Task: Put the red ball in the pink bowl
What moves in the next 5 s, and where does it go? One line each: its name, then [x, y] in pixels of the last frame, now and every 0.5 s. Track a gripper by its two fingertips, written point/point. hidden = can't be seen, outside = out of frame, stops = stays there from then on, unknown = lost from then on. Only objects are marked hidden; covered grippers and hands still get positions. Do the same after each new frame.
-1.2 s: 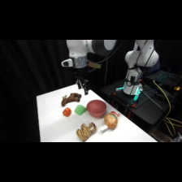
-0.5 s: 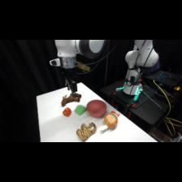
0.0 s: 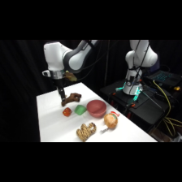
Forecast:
red ball: [67, 112] [67, 112] [67, 112] [66, 110] [65, 106] [64, 102] [75, 97] [87, 96] [92, 100] [96, 105] [100, 109]
gripper: [62, 95]/[64, 101] [64, 100]/[66, 106] [68, 105]/[69, 111] [70, 110]/[71, 114] [70, 111]/[70, 111] [69, 102]/[69, 102] [78, 95]/[78, 95] [91, 95]/[91, 96] [94, 99]/[95, 100] [97, 103]/[98, 104] [93, 99]/[101, 103]

